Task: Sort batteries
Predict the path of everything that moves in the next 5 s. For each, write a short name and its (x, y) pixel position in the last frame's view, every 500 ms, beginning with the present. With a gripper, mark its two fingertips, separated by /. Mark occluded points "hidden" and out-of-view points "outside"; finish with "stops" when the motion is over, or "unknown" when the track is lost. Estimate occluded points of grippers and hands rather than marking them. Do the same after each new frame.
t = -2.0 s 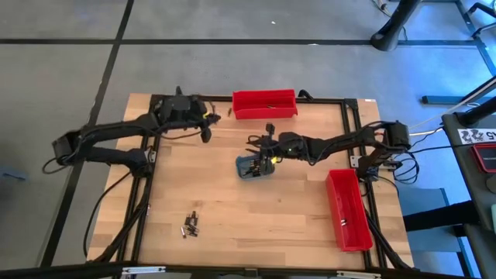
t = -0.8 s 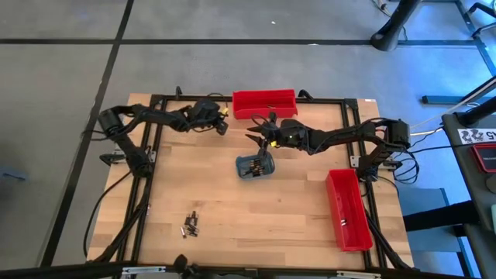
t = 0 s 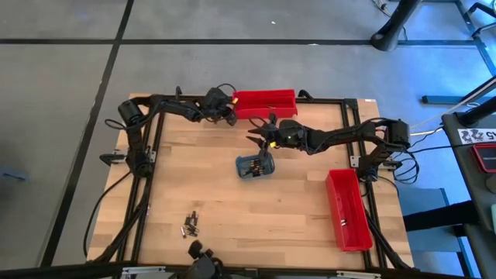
robot's left gripper: (231, 110)/(235, 112) (234, 109)/(235, 110) (233, 118)/(233, 118) (230, 125)/(230, 125) (220, 117)/(223, 121) (225, 123)/(229, 128) (229, 132)/(231, 137) (229, 139)/(228, 145) (227, 135)/(226, 143) (231, 140)/(229, 147) (225, 146)/(225, 152)

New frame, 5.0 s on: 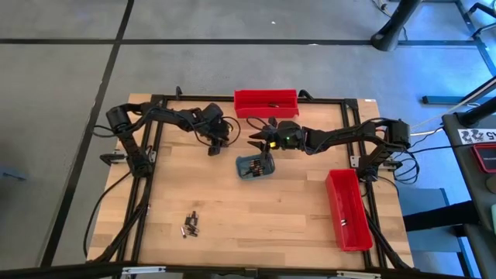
dark battery: hidden hidden hidden (243, 137) (243, 139) (242, 139) hidden hidden hidden (254, 167) (254, 167)
robot's left gripper: (225, 146)/(225, 152) (224, 148)/(224, 150) (230, 138)/(230, 139) (241, 138)/(241, 139) (243, 138)/(243, 139) (243, 137)/(242, 138) (236, 126)/(236, 132) (220, 127)/(221, 133) (212, 123)/(215, 128) (211, 123)/(213, 128) (208, 114)/(212, 119)
robot's right gripper: (247, 141)/(249, 137) (248, 142)/(249, 137) (248, 141)/(249, 137) (239, 146)/(239, 141) (232, 145)/(233, 134) (231, 142)/(231, 137) (241, 147)/(241, 146) (252, 171)/(252, 170) (252, 171)/(251, 166) (257, 153)/(256, 145) (252, 145)/(253, 137)

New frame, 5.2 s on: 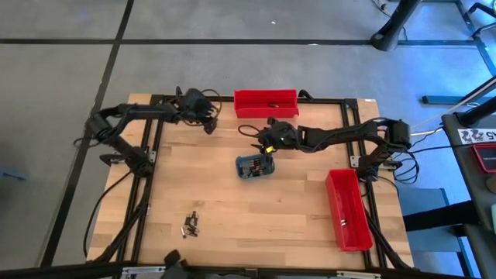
robot's left gripper: (211, 116)/(216, 122) (212, 118)/(217, 126) (209, 125)/(212, 131) (213, 130)/(214, 131) (219, 138)/(219, 139) (218, 142)/(218, 142) (220, 142)/(220, 142) (219, 142)/(220, 142) (220, 143)/(220, 144) (229, 147)/(230, 154) (243, 154)/(242, 163)
robot's right gripper: (251, 144)/(253, 137) (251, 144)/(253, 137) (252, 145)/(254, 138) (252, 150)/(253, 142) (251, 150)/(252, 143) (263, 138)/(266, 131) (250, 145)/(253, 136) (247, 148)/(249, 142) (247, 145)/(248, 139) (261, 144)/(262, 137) (262, 156)/(263, 149)

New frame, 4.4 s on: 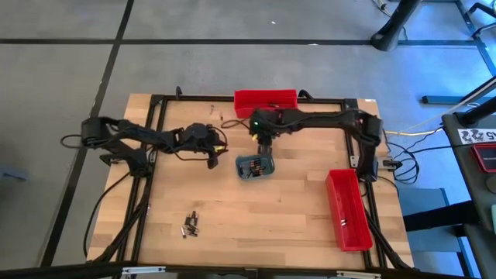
dark battery: hidden hidden hidden hidden (233, 144) (234, 147) (233, 148) (232, 149) (229, 152) stops
robot's left gripper: (228, 146)/(229, 151) (241, 154)/(240, 162) (243, 159)/(242, 163) (232, 144)/(232, 145) (231, 145)/(231, 146) (232, 148)/(232, 149) (232, 147)/(232, 149) (233, 147)/(233, 149) (225, 147)/(226, 154) (228, 147)/(227, 154) (227, 156)/(226, 161)
robot's right gripper: (259, 139)/(260, 133) (261, 154)/(262, 148) (264, 151)/(265, 144) (254, 142)/(256, 135) (236, 146)/(238, 137) (233, 150)/(233, 144) (233, 150)/(233, 147) (232, 151)/(232, 148) (240, 143)/(240, 143) stops

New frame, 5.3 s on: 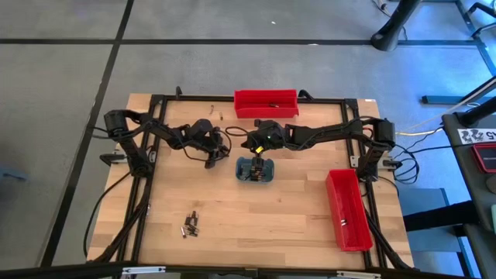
robot's left gripper: (229, 152)/(229, 156) (220, 145)/(219, 155) (221, 149)/(219, 157) (218, 156)/(218, 158) (225, 153)/(225, 154) (227, 154)/(226, 155) (227, 153)/(227, 155) (227, 153)/(227, 154) (227, 152)/(227, 154) (217, 147)/(217, 154) (214, 136)/(217, 142)
robot's right gripper: (241, 146)/(241, 145) (241, 147)/(241, 146) (241, 147)/(241, 146) (241, 148)/(241, 147) (233, 150)/(233, 148) (228, 156)/(227, 148) (228, 156)/(228, 150) (228, 157)/(227, 153) (228, 156)/(227, 154) (246, 155)/(246, 154) (253, 174)/(253, 172)

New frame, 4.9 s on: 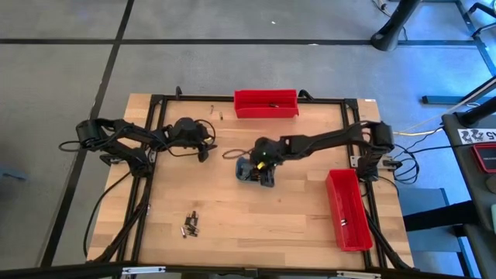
silver battery: (212, 109) (212, 109) hidden hidden hidden (221, 143) (218, 173) (229, 191) (230, 194) (231, 194) (235, 192)
robot's left gripper: (215, 139)/(218, 146) (211, 131)/(216, 136) (206, 107)/(212, 111) (209, 110)/(212, 113) (208, 113)/(208, 113) (218, 144)/(219, 145) (216, 175)/(216, 176) (228, 193)/(228, 194) (228, 194)/(227, 195) stops
robot's right gripper: (253, 172)/(253, 170) (258, 168)/(258, 160) (258, 164)/(258, 155) (259, 169)/(259, 159) (260, 169)/(262, 159) (255, 180)/(255, 169) (254, 212)/(251, 198) (235, 198)/(236, 185) (225, 203)/(225, 192) (224, 199)/(224, 197) (256, 193)/(257, 191)

